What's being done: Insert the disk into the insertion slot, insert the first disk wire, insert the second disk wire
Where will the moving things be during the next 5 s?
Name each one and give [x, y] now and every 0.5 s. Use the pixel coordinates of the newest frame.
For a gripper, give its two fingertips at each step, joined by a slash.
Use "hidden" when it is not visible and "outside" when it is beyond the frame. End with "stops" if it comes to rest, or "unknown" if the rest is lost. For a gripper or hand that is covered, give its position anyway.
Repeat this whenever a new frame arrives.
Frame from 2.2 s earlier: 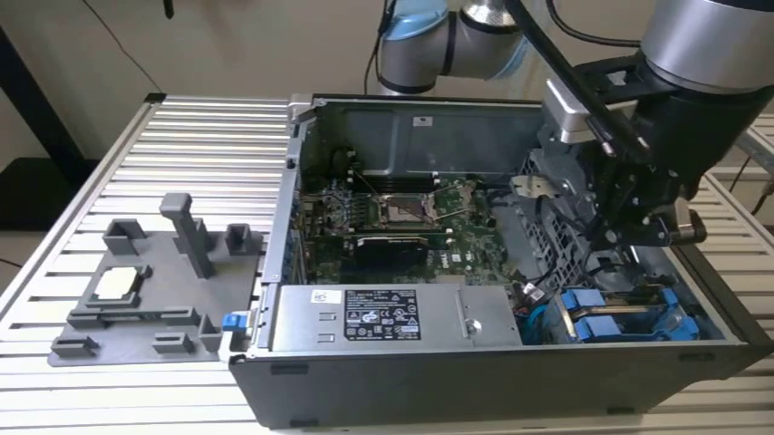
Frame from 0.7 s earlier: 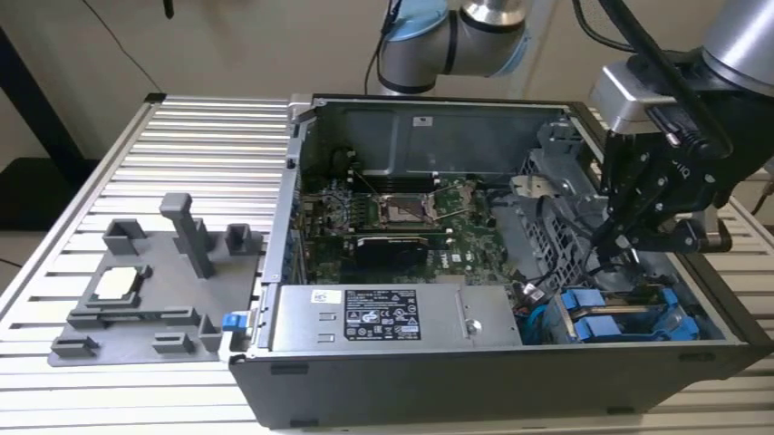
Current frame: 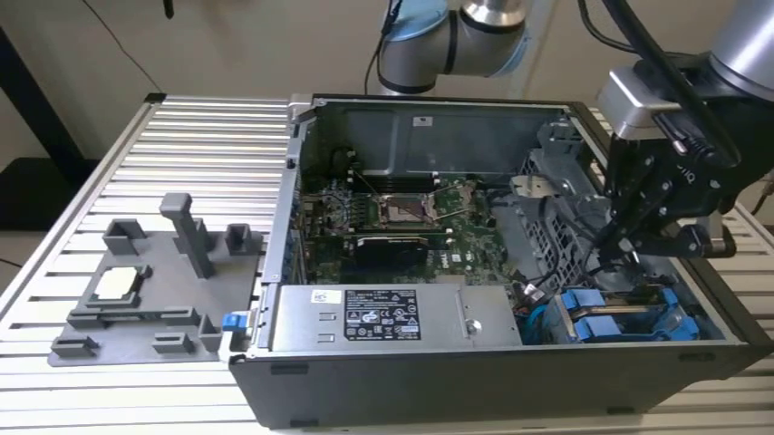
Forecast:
black disk cable: [573, 225] [575, 228] [577, 230] [578, 232] [581, 233] [585, 234] [585, 236] [585, 237] [585, 239] stops
gripper: [605, 249]/[609, 255] [609, 254]/[612, 260] [613, 261]/[617, 267] [617, 265]/[620, 271] [622, 265]/[625, 272] [628, 267]/[631, 274] [627, 271]/[630, 277] [627, 271]/[630, 278] [626, 275]/[629, 281] [625, 279]/[628, 286] [623, 283]/[626, 290]

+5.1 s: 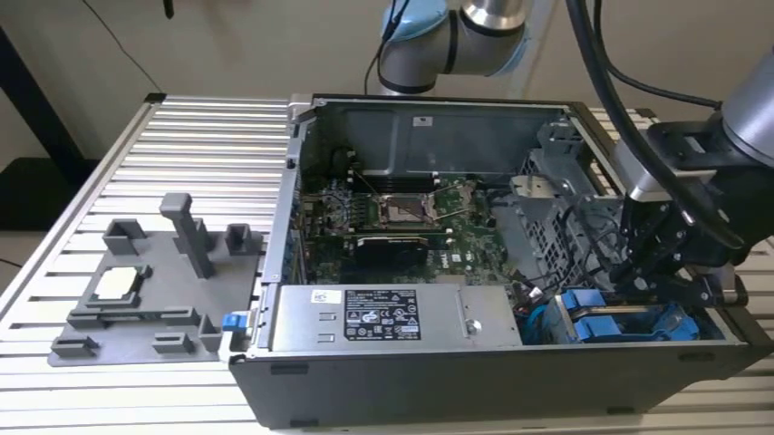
gripper: [623, 284]/[626, 290] [624, 285]/[627, 292] [624, 287]/[627, 293] [622, 289]/[625, 295] [622, 289]/[625, 295] [622, 290]/[625, 296] [622, 290]/[625, 296] [620, 286]/[626, 300] [621, 284]/[628, 298] [629, 274]/[636, 288] [638, 262]/[646, 276]

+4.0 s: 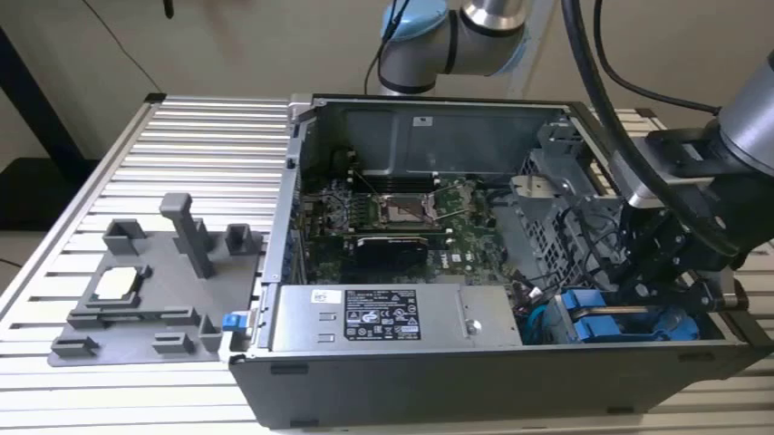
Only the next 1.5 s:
gripper: [621, 284]/[628, 298] [629, 274]/[636, 288] [638, 262]/[646, 276] [643, 256]/[651, 270]

